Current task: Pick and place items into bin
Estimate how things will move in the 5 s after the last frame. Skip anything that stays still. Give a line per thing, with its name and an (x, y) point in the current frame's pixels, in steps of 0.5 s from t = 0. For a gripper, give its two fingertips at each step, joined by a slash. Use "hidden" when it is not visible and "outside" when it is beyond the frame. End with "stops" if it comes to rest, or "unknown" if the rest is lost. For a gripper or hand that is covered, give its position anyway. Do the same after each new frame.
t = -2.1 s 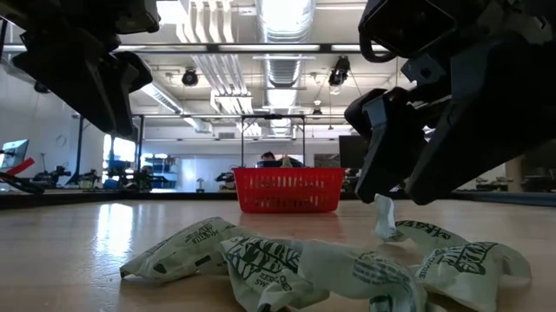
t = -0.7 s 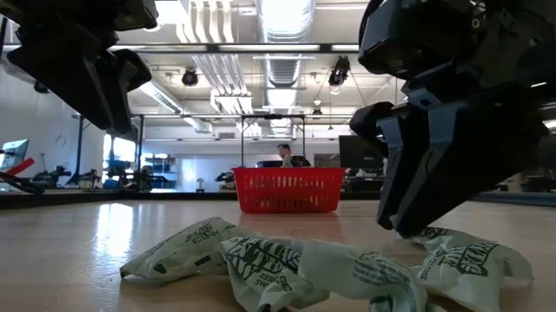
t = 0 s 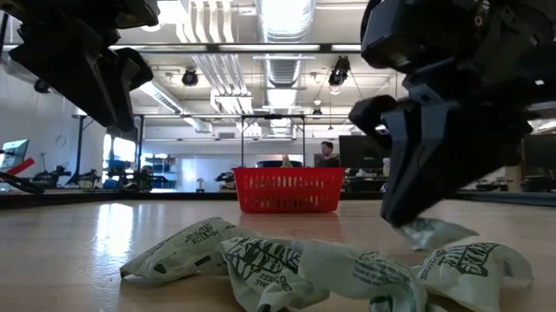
white printed sweetener packet: (434, 233) (335, 124) (291, 112) (305, 149) (318, 163) hidden hidden hidden hidden hidden hidden
robot's left gripper: (130, 130)/(115, 126) (137, 126)/(123, 122) (135, 122)/(121, 118) (125, 122)/(109, 117) (125, 115)/(108, 108) (105, 117)/(86, 108) outside outside outside outside outside
robot's right gripper: (389, 224)/(389, 224) (316, 87)/(316, 87) (291, 107)/(291, 107) (302, 143)/(302, 143) (310, 153)/(313, 150) (313, 119)/(314, 113) (382, 75)/(368, 76) (405, 63)/(389, 66) (424, 37)/(406, 44) (420, 34)/(406, 39) (419, 35)/(406, 39)

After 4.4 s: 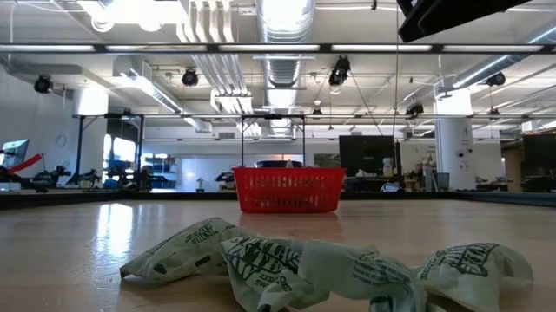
white printed sweetener packet: hidden hidden hidden hidden (205, 123) (254, 140) (271, 163) stops
robot's left gripper: outside outside outside outside (198, 114)/(198, 115) (270, 136)/(270, 137) (273, 150)/(274, 151) (246, 144)/(244, 149) (199, 83)/(190, 83) (188, 6)/outside outside
robot's right gripper: (420, 34)/(406, 39) (419, 34)/(406, 39) (418, 34)/(407, 38) (416, 30)/(405, 34) (414, 26)/(402, 31) (416, 29)/(404, 34) (416, 31)/(404, 35) (433, 29)/(418, 35) (414, 36)/(395, 44) (530, 123)/(436, 141) (534, 276)/(425, 252)

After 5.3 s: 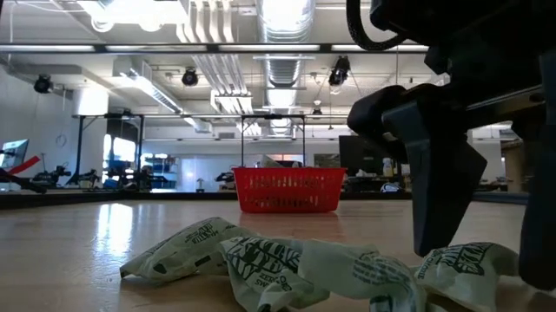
white printed sweetener packet: (469, 272) (473, 269) (433, 220) (324, 103) (309, 132) (301, 146) hidden hidden hidden hidden hidden
white printed sweetener packet: (193, 251) (193, 251) (193, 251) (193, 251) (193, 251) (193, 251) (193, 251) (193, 251) (193, 251) (199, 248) (227, 232)
robot's left gripper: outside outside outside outside outside outside outside outside (200, 112)/(170, 99) (216, 199)/(192, 205) (213, 246)/(190, 263)
robot's right gripper: (522, 286)/(428, 261) (492, 282)/(443, 268) (478, 244)/(473, 243) (348, 113)/(347, 112) (327, 133)/(327, 132) (317, 149)/(318, 147) (316, 151)/(318, 141) (334, 73)/(330, 68) (363, 31)/(354, 32) (368, 30)/(359, 31) (369, 28)/(360, 30)

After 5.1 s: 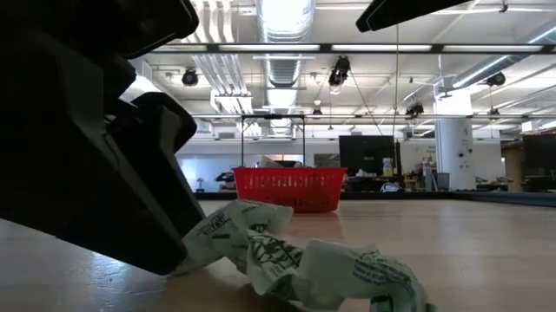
white printed sweetener packet: (228, 232) (236, 228) (258, 120) (267, 130) (272, 145) (269, 165) hidden hidden hidden hidden hidden
white printed sweetener packet: (287, 270) (256, 274) (256, 275) (256, 275) (256, 275) (256, 275) (256, 275) (256, 275) (256, 275) (240, 276) (228, 277)
robot's left gripper: (211, 248)/(189, 265) (198, 261)/(198, 262) (234, 149)/(234, 149) (253, 128)/(253, 128) (257, 147)/(257, 147) (250, 149)/(253, 154) (240, 131)/(239, 134) (206, 120)/(189, 123) (193, 129)/(176, 137) (176, 114)/(161, 116) (172, 115)/(156, 115)
robot's right gripper: (369, 28)/(360, 30) (369, 29)/(360, 30) (369, 29)/(360, 30) (369, 27)/(362, 30) (387, 25)/(378, 31) (391, 31)/(382, 37) (396, 48)/(385, 53) outside (305, 107)/(275, 120) (254, 237)/(220, 236) (257, 262)/(238, 259)

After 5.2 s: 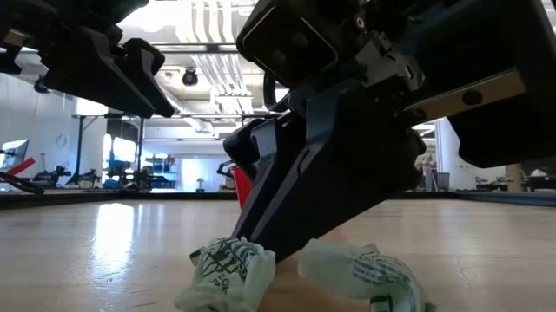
white printed sweetener packet: (228, 277) (228, 277) (227, 277) (202, 279) (202, 238) (240, 144) (272, 119) (291, 150) (295, 166) stops
robot's left gripper: (172, 114)/(156, 115) (172, 115)/(156, 115) (172, 115)/(156, 116) (171, 118)/(155, 119) (171, 118)/(154, 119) (171, 118)/(154, 119) (170, 119)/(154, 121) (172, 117)/(156, 118) (172, 117)/(155, 118) (171, 118)/(154, 119) (184, 103)/(171, 103)
robot's right gripper: (253, 262)/(241, 260) (256, 260)/(232, 256) (258, 252)/(225, 247) (249, 250)/(234, 248) (235, 240)/(235, 240) (266, 114)/(266, 114) (299, 125)/(299, 125) (311, 150)/(311, 150) (306, 154)/(308, 151) (320, 99)/(308, 108) (387, 21)/(345, 53)

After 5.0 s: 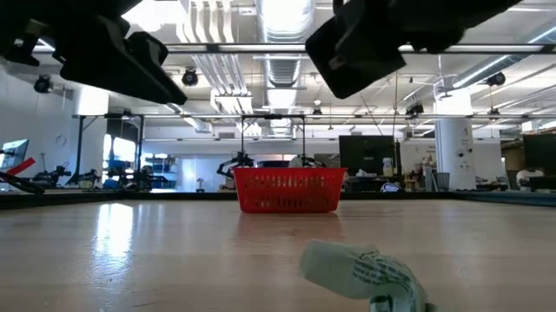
white printed sweetener packet: (365, 279) (365, 279) (365, 279) (367, 279) (369, 275) (330, 240) (308, 139) (291, 114) (283, 123) (287, 133) (292, 154)
robot's left gripper: (184, 103)/(171, 103) (198, 81)/(187, 76) (201, 80)/(191, 74) (201, 112)/(191, 111) (203, 107)/(193, 105) (203, 107)/(193, 105) (204, 105)/(194, 103) (212, 91)/(203, 86) (213, 92)/(205, 88) (213, 92)/(205, 87) (223, 67)/(216, 57)
robot's right gripper: (387, 21)/(345, 53) (472, 86)/(368, 130) (481, 168)/(316, 208) (474, 272)/(317, 276) outside/(376, 310) (396, 269)/(396, 269) (323, 124)/(323, 124) (306, 119)/(306, 119) (295, 132)/(295, 132) (294, 132)/(295, 132) (293, 100)/(296, 101)

